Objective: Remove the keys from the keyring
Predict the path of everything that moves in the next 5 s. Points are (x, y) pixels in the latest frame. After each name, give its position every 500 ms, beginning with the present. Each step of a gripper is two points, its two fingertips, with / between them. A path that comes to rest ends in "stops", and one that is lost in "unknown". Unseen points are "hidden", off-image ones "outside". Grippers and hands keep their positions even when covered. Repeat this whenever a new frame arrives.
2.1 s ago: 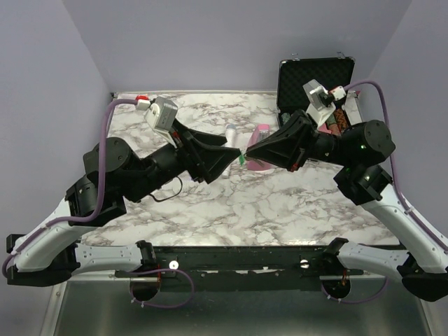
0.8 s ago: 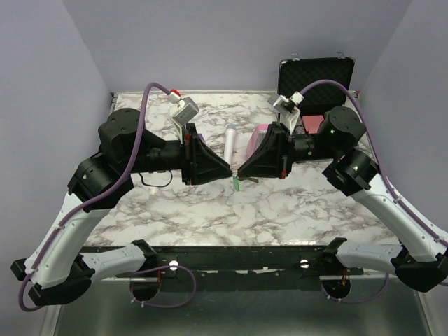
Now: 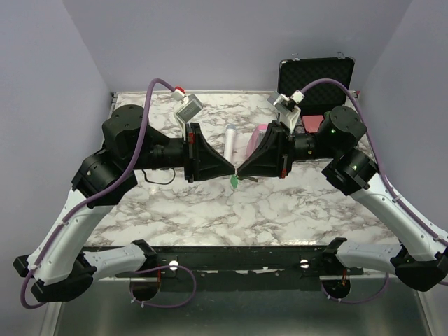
green key tag with ring: (234, 181) (235, 181) (237, 178) (240, 167) (245, 156) (244, 150) (239, 146) (238, 156) (237, 166) (234, 173) (231, 176)
small silver key: (248, 178) (249, 177) (250, 173) (254, 162) (258, 152) (259, 145) (259, 141) (256, 152) (252, 162) (248, 170) (245, 172)
robot's left gripper: (234, 168)/(234, 169) (236, 168)/(236, 168) (240, 166)/(240, 166) (246, 151)/(246, 151) (250, 138)/(250, 138) (250, 129)/(250, 129) (252, 124)/(252, 124) (242, 125)/(250, 130) (208, 143)/(224, 156) (198, 152)/(210, 166) (222, 162)/(226, 170)
robot's right gripper: (237, 172)/(237, 172) (237, 170)/(237, 170) (238, 167)/(238, 167) (244, 153)/(244, 153) (250, 140)/(250, 140) (251, 132)/(251, 132) (253, 127)/(253, 127) (253, 130)/(253, 130) (245, 149)/(245, 149) (237, 164)/(237, 164) (234, 165)/(234, 165)

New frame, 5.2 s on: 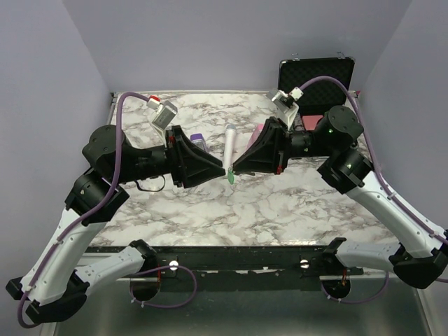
green key tag with ring: (230, 177) (228, 177) (228, 176) (227, 173) (227, 160) (228, 152) (231, 149) (234, 147) (239, 145) (240, 152) (238, 163)
small silver key: (244, 172) (242, 172) (240, 170) (240, 168) (240, 156) (242, 149) (245, 143) (247, 141) (252, 144) (252, 150) (250, 159)
robot's left gripper: (222, 163)/(225, 170) (228, 163)/(229, 166) (228, 163)/(228, 164) (228, 161)/(228, 161) (228, 146)/(228, 146) (232, 137)/(232, 137) (237, 129)/(237, 129) (231, 128)/(233, 128) (212, 122)/(233, 133) (220, 133)/(235, 153) (230, 149)/(236, 161)
robot's right gripper: (232, 165)/(232, 165) (230, 165)/(230, 165) (229, 163)/(229, 163) (229, 161)/(229, 161) (228, 146)/(228, 146) (232, 137)/(232, 137) (239, 128)/(239, 128) (238, 126)/(238, 126) (246, 129)/(246, 129) (239, 144)/(239, 144) (237, 157)/(237, 157)

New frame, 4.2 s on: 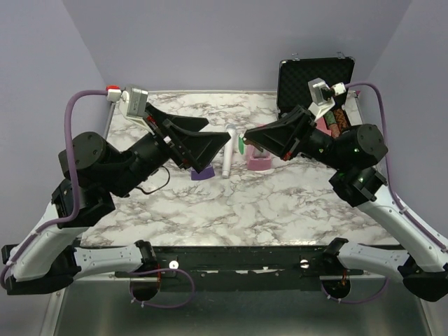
green key tag with ring: (241, 145) (239, 156) (238, 166) (236, 174) (237, 173) (238, 166) (236, 159) (235, 159) (235, 167) (237, 174) (235, 174)
small silver key: (253, 144) (251, 153) (249, 162) (248, 166) (248, 165) (245, 159) (246, 155) (248, 156) (248, 163) (247, 167) (247, 166)
robot's left gripper: (208, 120)/(229, 134) (228, 141)/(239, 160) (232, 152)/(236, 161) (236, 160)/(237, 162) (237, 161)/(237, 161) (230, 152)/(230, 152) (229, 146)/(229, 146) (208, 135)/(216, 144) (230, 152)/(233, 156) (235, 154)/(237, 157) (232, 152)/(236, 161)
robot's right gripper: (245, 131)/(245, 131) (237, 151)/(237, 151) (237, 158)/(237, 158) (238, 158)/(238, 158) (238, 158)/(238, 158) (234, 150)/(234, 150) (238, 143)/(238, 143) (238, 146)/(238, 146) (237, 155)/(237, 155) stops

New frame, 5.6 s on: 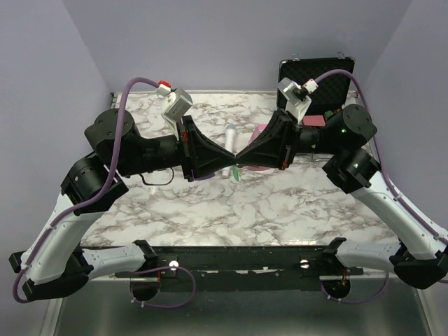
green key tag with ring: (235, 173) (234, 171) (234, 170) (236, 170) (236, 169) (236, 170) (234, 169) (239, 167) (236, 168) (233, 167) (232, 163)
small silver key: (247, 165) (247, 165) (247, 164) (247, 161) (248, 160) (249, 160) (248, 159) (248, 158) (248, 158) (247, 157) (245, 155)
robot's left gripper: (235, 157)/(236, 159) (235, 158)/(235, 158) (235, 157)/(235, 157) (234, 156)/(234, 156) (233, 155)/(233, 156) (231, 150)/(235, 159) (233, 151)/(236, 156) (235, 150)/(236, 153) (236, 155)/(236, 155) (233, 152)/(233, 152) (230, 147)/(230, 147)

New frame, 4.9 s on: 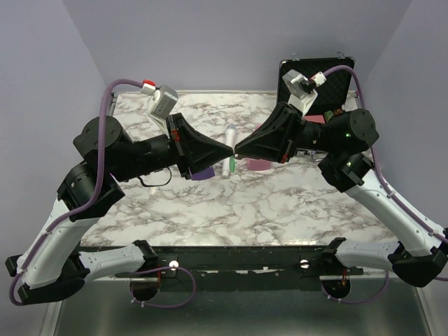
green key tag with ring: (232, 164) (229, 160) (224, 157) (220, 154) (209, 170) (203, 188) (200, 191) (204, 196) (208, 201) stops
small silver key: (245, 155) (245, 155) (245, 155) (244, 155) (245, 164) (251, 183) (254, 189) (255, 195) (257, 200) (259, 202) (247, 196)
robot's left gripper: (231, 148)/(231, 148) (226, 141)/(226, 141) (226, 140)/(226, 140) (216, 141)/(216, 141) (207, 160)/(207, 160) (199, 182)/(199, 182) (184, 186)/(203, 182) (176, 182)/(199, 178) (156, 187)/(180, 185) (143, 188)/(167, 186) (142, 188)/(166, 187)
robot's right gripper: (236, 149)/(235, 149) (238, 149)/(238, 149) (238, 150)/(238, 150) (236, 147)/(236, 147) (239, 151)/(239, 151) (248, 180)/(248, 180) (248, 181)/(248, 181) (249, 182)/(249, 182) (254, 194)/(254, 194) (258, 196)/(258, 196) (247, 190)/(247, 190)

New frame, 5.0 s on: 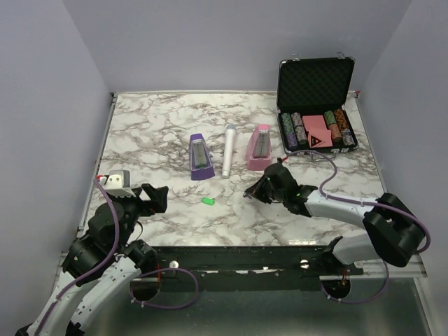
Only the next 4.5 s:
small silver key: (249, 195) (229, 202) stops
robot's right gripper: (247, 190)/(247, 190) (238, 185)/(242, 188) (240, 184)/(246, 187) (247, 180)/(265, 185) (273, 163)/(295, 168) (297, 173)/(321, 178) (314, 160)/(336, 169) (312, 154)/(333, 162) (306, 152)/(327, 156) (305, 152)/(326, 155)

